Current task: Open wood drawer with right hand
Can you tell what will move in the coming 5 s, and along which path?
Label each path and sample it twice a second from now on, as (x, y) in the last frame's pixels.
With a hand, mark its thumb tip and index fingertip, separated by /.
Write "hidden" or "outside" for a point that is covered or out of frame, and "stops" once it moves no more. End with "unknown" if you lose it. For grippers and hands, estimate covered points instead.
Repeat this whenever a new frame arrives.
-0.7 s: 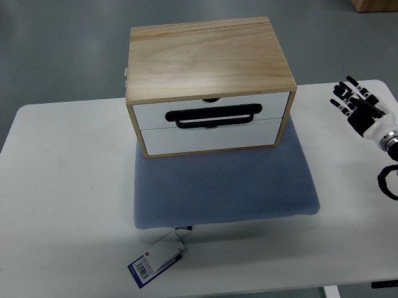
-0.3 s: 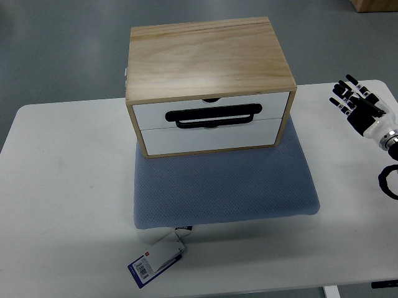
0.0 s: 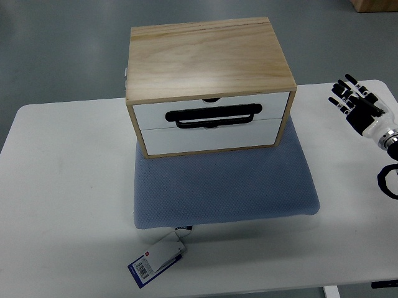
black and white robot hand: (336, 86)/(346, 75) (338, 83)/(349, 71) (339, 79)/(351, 68) (344, 74)/(357, 62) (362, 57)/(376, 43) (377, 31)/(389, 15) outside (303, 23)/(305, 0) (267, 71)/(243, 43) (229, 122)/(182, 89) (218, 136)/(182, 103)

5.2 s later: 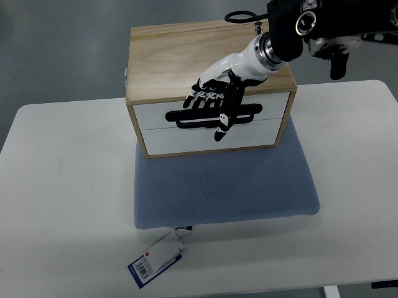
white-front wooden drawer with black handle: (212, 112) (212, 112) (213, 115) (213, 119) (215, 125) (217, 132) (218, 134) stops
black and white robot hand: (217, 140)/(185, 107) (221, 144)/(193, 112) (228, 152)/(200, 121) (235, 159)/(206, 129) (242, 173)/(210, 143) (250, 188)/(212, 160) (250, 174)/(208, 143) (249, 152)/(203, 117) outside outside outside

